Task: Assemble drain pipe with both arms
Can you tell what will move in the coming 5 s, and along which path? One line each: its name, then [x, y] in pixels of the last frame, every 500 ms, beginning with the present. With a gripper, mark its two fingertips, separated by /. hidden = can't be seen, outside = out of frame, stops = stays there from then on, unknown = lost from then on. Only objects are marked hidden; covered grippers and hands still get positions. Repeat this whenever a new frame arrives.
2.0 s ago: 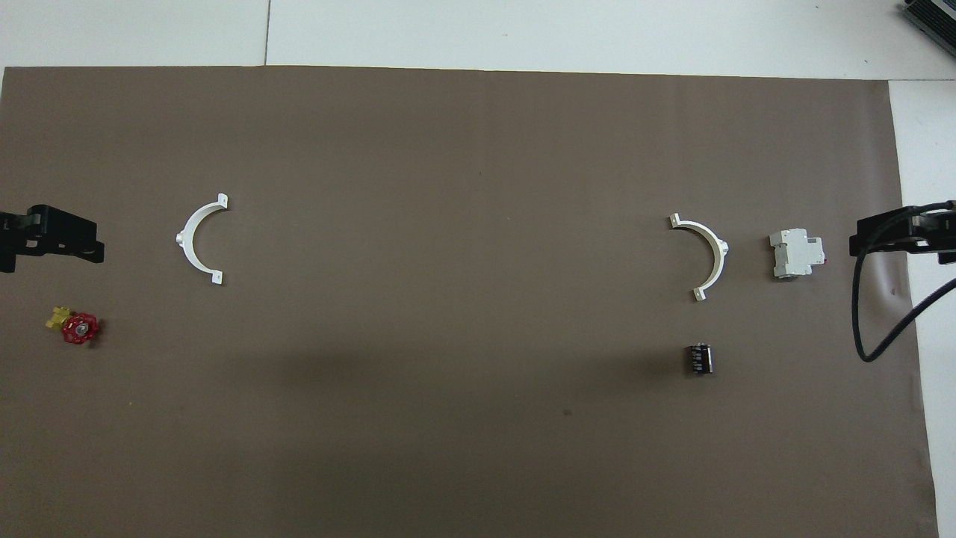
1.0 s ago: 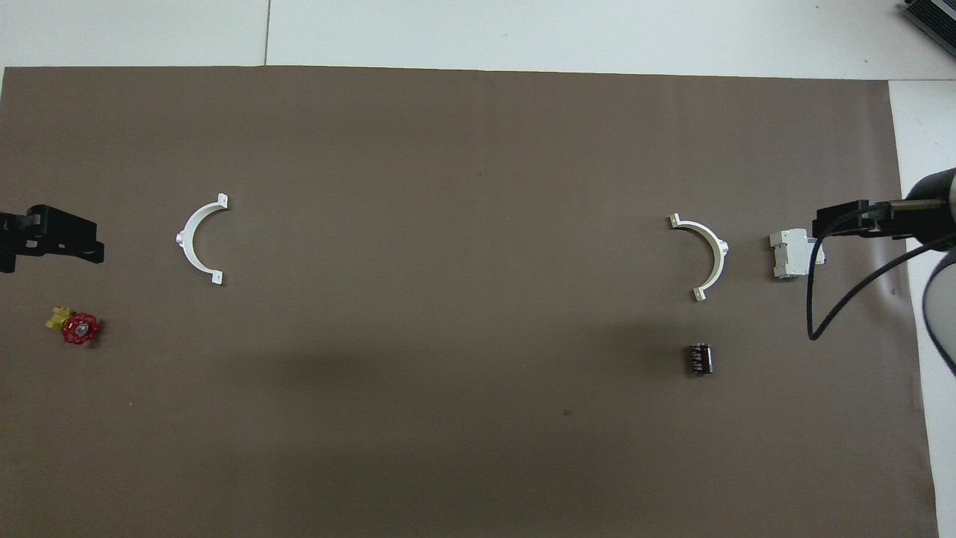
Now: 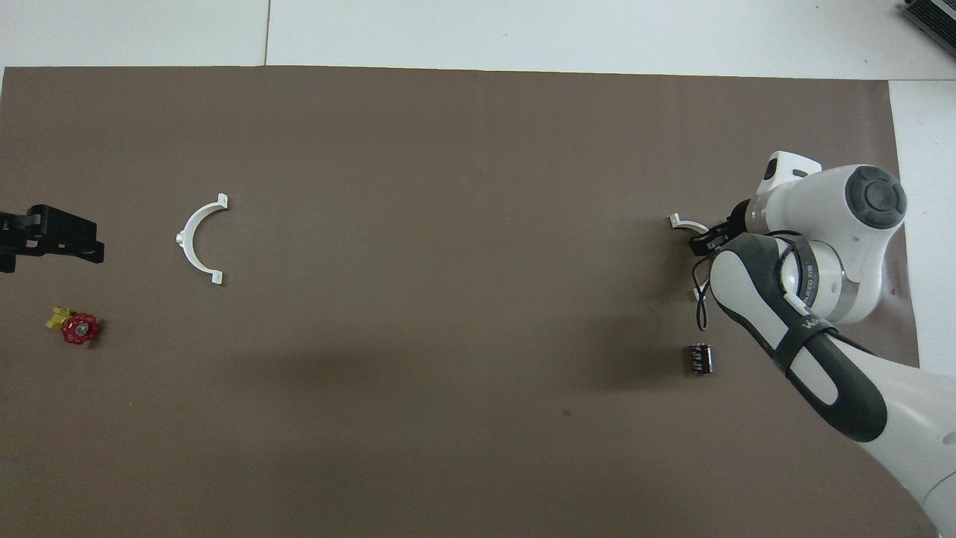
white half-ring pipe clamp: [701, 257] [702, 251] [670, 233] [548, 251] [489, 262] [490, 268] stops
robot's left gripper: [92, 252]/[8, 262] [92, 252]/[8, 262] [92, 252]/[8, 262] [92, 252]/[8, 262] [93, 252]/[9, 262] [113, 251]/[29, 259] [119, 251]/[35, 258] [120, 251]/[37, 258] [100, 236]/[19, 249] [149, 245]/[82, 264] [166, 228]/[112, 256]
robot's right gripper: [729, 222]/[696, 241] [713, 234]/[709, 236] [676, 216]/[673, 218] [548, 229]/[544, 231] [498, 243]/[494, 246] [503, 252]/[500, 254] [503, 251]/[499, 254] [516, 232]/[477, 251] [633, 190]/[574, 204] [794, 204]/[727, 200] [905, 235]/[827, 224]

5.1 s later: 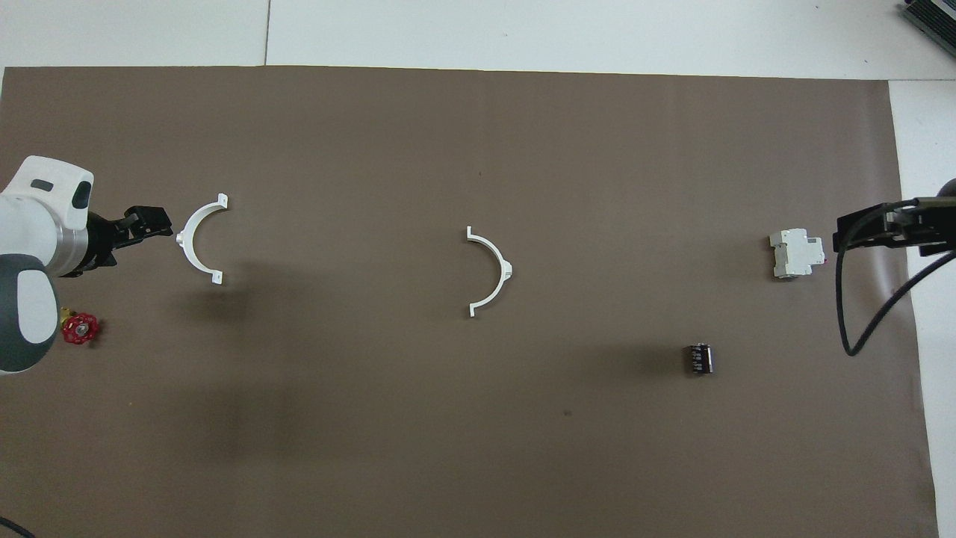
white half-ring pipe clamp: [202, 239] [202, 239] [202, 239] [204, 240] [223, 238] [264, 230] [321, 237] [381, 252] [421, 264] [434, 269] [442, 271]
robot's left gripper: [162, 227]/[110, 255] [196, 233]/[151, 259] [205, 239]/[162, 263] [195, 250]/[187, 253] [188, 251]/[185, 252] [251, 239]/[247, 241] [303, 248]/[299, 250] [383, 260]/[379, 262] [415, 277]/[412, 280] [429, 279]/[425, 282] [436, 287]/[433, 290]
robot's right gripper: [919, 243]/[838, 237] [909, 260]/[828, 261] [925, 258]/[841, 259] stops

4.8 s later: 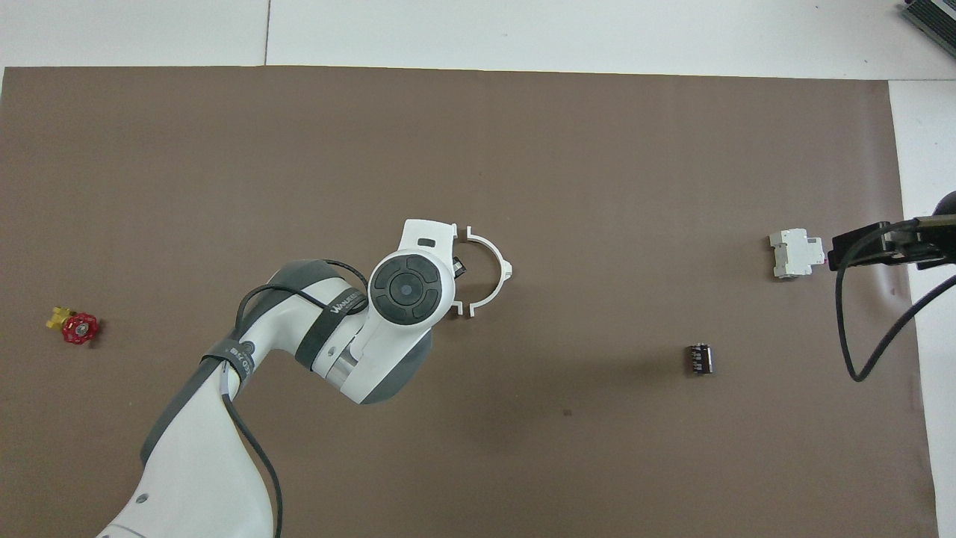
robot's left gripper: [431, 283]/[428, 285] [438, 287]/[435, 290] [440, 288]/[437, 290] [442, 289]/[439, 291] [448, 282]/[430, 295] [448, 274]/[403, 301] [312, 263]/[243, 274] [177, 289]/[91, 286] [124, 273]/[34, 271] [149, 271]/[68, 257] [123, 269]/[41, 258]
robot's right gripper: [920, 259]/[837, 260] [920, 259]/[837, 260] [920, 259]/[837, 260] [920, 259]/[837, 260] [920, 259]/[837, 260] [920, 259]/[837, 260] [920, 259]/[837, 260] [920, 256]/[837, 257] [918, 240]/[835, 241] [910, 243]/[828, 243] [904, 254]/[823, 250]

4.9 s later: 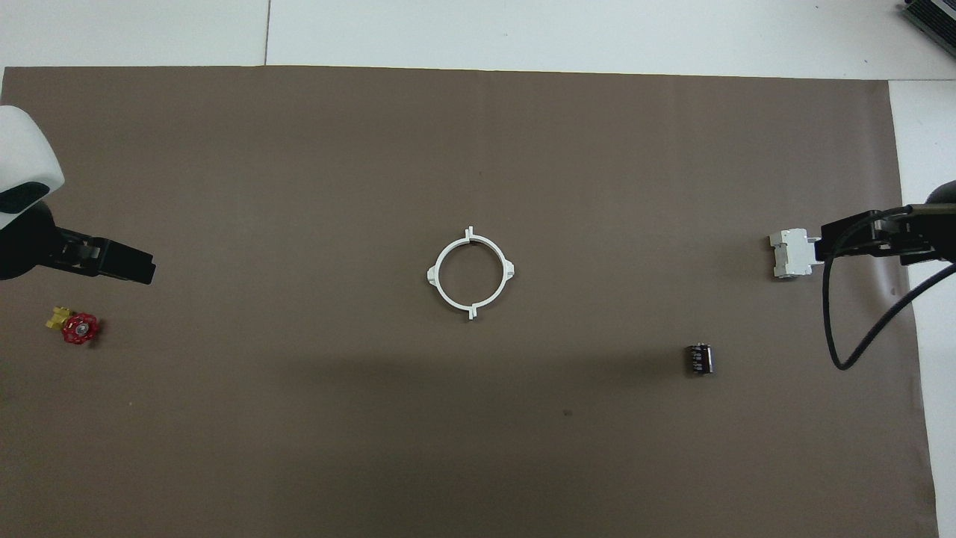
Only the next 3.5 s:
robot's left gripper: [137, 270]/[55, 258] [153, 257]/[73, 250] [161, 258]/[83, 252] [171, 258]/[95, 252] [170, 257]/[94, 251] [168, 258]/[91, 252] [148, 264]/[67, 258] [142, 264]/[60, 259]

